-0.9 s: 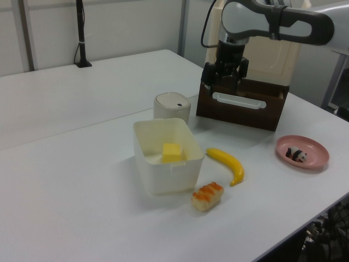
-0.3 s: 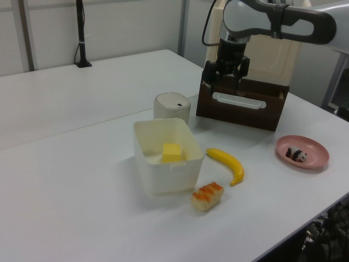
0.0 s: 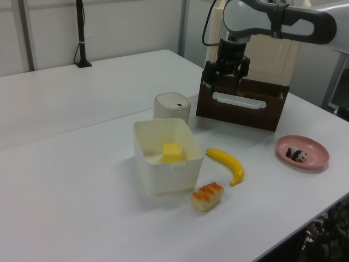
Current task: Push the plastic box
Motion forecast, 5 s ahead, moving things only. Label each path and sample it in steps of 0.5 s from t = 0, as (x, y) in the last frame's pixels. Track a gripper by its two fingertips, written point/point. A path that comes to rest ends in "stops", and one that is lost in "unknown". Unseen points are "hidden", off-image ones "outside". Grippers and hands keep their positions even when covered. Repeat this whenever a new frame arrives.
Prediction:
gripper: (233, 89)/(211, 94) (233, 89)/(210, 93) (231, 89)/(215, 97) (225, 102)/(222, 114) (211, 118)/(214, 131) (203, 128)/(207, 142) (201, 128)/(208, 142) (204, 127)/(212, 141) (204, 134)/(211, 148) (202, 133)/(209, 147) (198, 135)/(204, 149)

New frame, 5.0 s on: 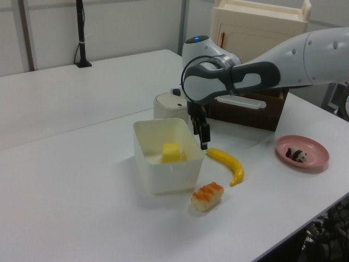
translucent white plastic box: (167, 156) (164, 156) (157, 156) (150, 156) (141, 157) (137, 157) stops
yellow cube: (172, 153) (169, 153) (162, 153) (155, 154) (147, 154) stops
gripper: (198, 135)/(204, 149) (193, 134)/(198, 148) (186, 137)/(192, 151) (178, 137)/(184, 152) (170, 137)/(175, 152) (166, 136)/(170, 152) (170, 123)/(174, 139) (213, 85)/(214, 99) (226, 83)/(211, 92) (236, 82)/(213, 87) (238, 80)/(215, 84)

